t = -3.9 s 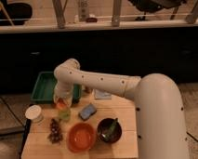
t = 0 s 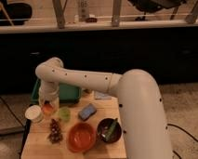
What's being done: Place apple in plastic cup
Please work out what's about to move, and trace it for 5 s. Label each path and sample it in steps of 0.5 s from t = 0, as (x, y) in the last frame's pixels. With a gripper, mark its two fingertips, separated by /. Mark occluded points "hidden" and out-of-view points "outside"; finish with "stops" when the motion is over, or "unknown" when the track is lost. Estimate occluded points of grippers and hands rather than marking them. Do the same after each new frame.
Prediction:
red and yellow apple: (48, 109) (49, 108) (54, 109) (56, 110) (57, 110) (59, 111) (63, 111) (64, 112) stops
robot's right gripper: (46, 111)/(45, 110) (49, 110)/(47, 110) (54, 111)/(52, 110) (58, 113)/(53, 111) (66, 117)/(48, 110) (69, 119)/(48, 109) (71, 118)/(50, 109) (73, 118)/(52, 108) (74, 116)/(52, 107) stops

